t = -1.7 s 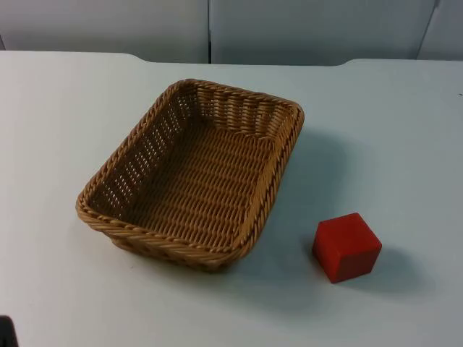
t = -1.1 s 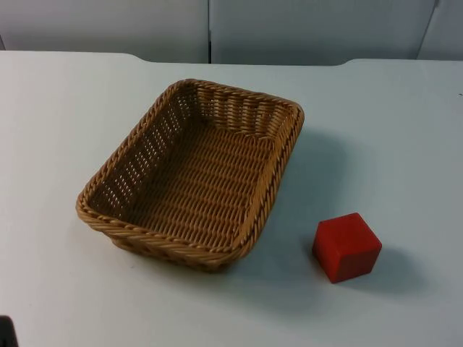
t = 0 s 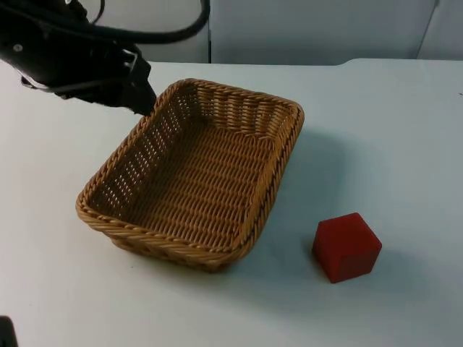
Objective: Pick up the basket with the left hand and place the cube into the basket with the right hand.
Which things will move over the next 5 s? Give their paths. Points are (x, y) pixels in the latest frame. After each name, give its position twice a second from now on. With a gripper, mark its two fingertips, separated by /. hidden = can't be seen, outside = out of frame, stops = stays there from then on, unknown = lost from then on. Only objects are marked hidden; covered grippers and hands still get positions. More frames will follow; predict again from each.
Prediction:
brown wicker basket: (192, 175) (192, 175) (188, 169) (174, 143) (164, 117) stops
robot's left gripper: (104, 98)/(149, 107) (102, 157)/(140, 172) (123, 186)/(131, 188) (83, 114)/(91, 114) (91, 118)/(99, 116) stops

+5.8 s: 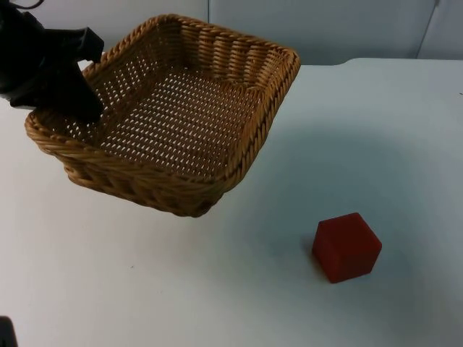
red cube: (347, 247) (347, 247) (347, 247) (347, 247) (347, 247) (347, 247) (347, 247) (347, 247) (366, 243) (342, 203) (286, 139)
robot's right gripper: outside (450, 225)/outside (412, 213)/(434, 207) (367, 267)/(430, 246) (331, 208)/(396, 194) (320, 240)/(381, 226) (299, 225)/(359, 212) (308, 242)/(369, 228) (322, 238)/(358, 234) (436, 146)/outside outside

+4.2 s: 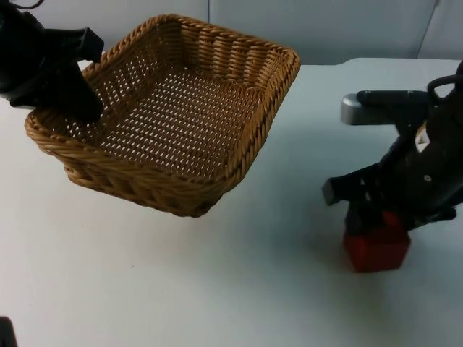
brown wicker basket: (166, 116) (166, 116) (166, 116) (166, 116) (165, 118) (164, 121) (164, 123) (164, 122) (164, 121) (164, 121) (181, 120)
red cube: (376, 241) (320, 177) (264, 114) (208, 51) (214, 70) (221, 90) (224, 103) (221, 107) (219, 110) (218, 111) (231, 108)
robot's left gripper: (91, 117)/(99, 115) (91, 116)/(99, 115) (91, 116)/(99, 115) (91, 116)/(99, 115) (91, 116)/(99, 115) (91, 116)/(99, 115) (90, 117)/(98, 115) (91, 116)/(98, 115) (91, 116)/(98, 115) (91, 116)/(98, 115) (100, 109)/(107, 107)
robot's right gripper: (346, 230)/(383, 229) (437, 9)/outside (278, 5)/(312, 5) (187, 25)/(222, 22) (183, 45)/(217, 41) (192, 44)/(225, 39) (184, 50)/(243, 39) outside outside stops

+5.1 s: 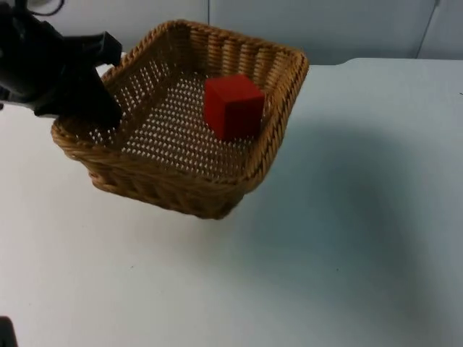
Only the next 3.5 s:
brown wicker basket: (185, 120) (209, 146) (233, 172) stops
red cube: (234, 107) (251, 133) (268, 159) stops
robot's left gripper: (112, 124)/(120, 122) (161, 182)/(168, 178) (147, 201)/(178, 186) (146, 3)/(152, 1) outside stops

